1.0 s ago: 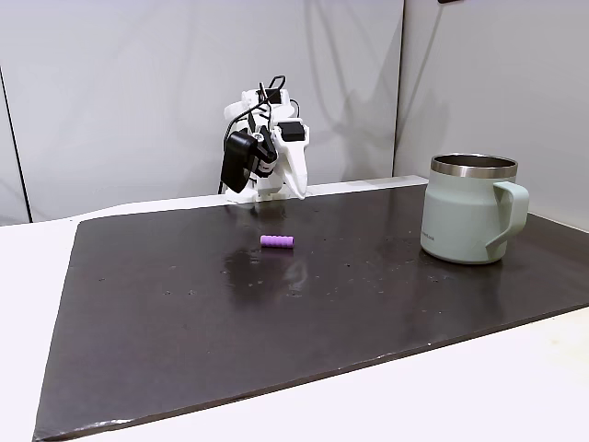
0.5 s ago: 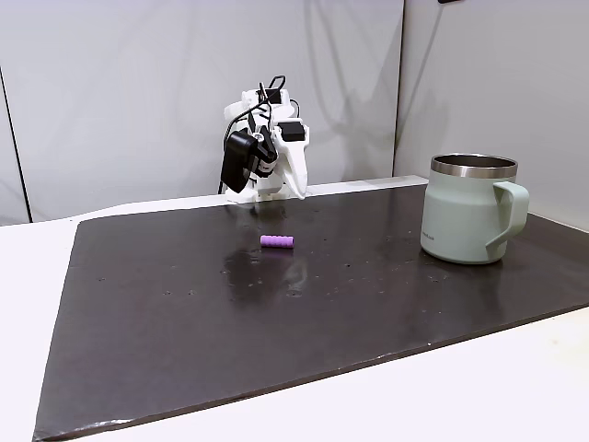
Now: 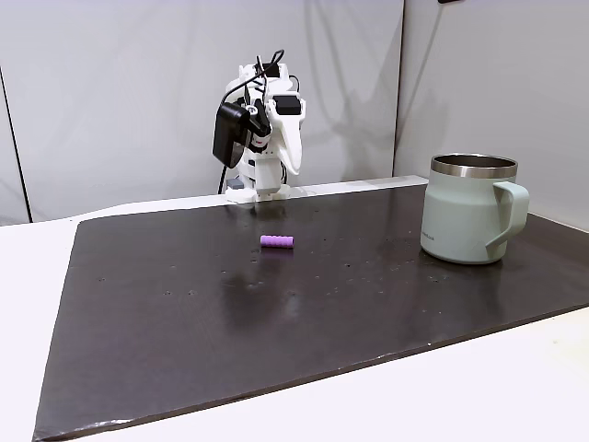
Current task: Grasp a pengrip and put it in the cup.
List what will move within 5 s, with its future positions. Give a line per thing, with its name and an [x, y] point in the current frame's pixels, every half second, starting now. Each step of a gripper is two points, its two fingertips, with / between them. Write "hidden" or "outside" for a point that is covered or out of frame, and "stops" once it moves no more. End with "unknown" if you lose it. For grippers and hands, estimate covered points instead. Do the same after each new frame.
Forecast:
purple pen grip: [277, 241] [277, 241] [277, 241] [277, 241] [277, 241] [276, 244] [281, 230] [303, 179] [362, 156] [420, 134] [467, 116]
white robot gripper: [297, 174]/[294, 173] [280, 163]/[278, 163] [273, 192]/[272, 190] [266, 222]/[267, 217] [268, 244]/[268, 234] [270, 251]/[269, 244] [273, 232]/[272, 230] [296, 182]/[293, 180] [356, 159]/[351, 159] [416, 137]/[409, 138] [464, 119]/[456, 121]

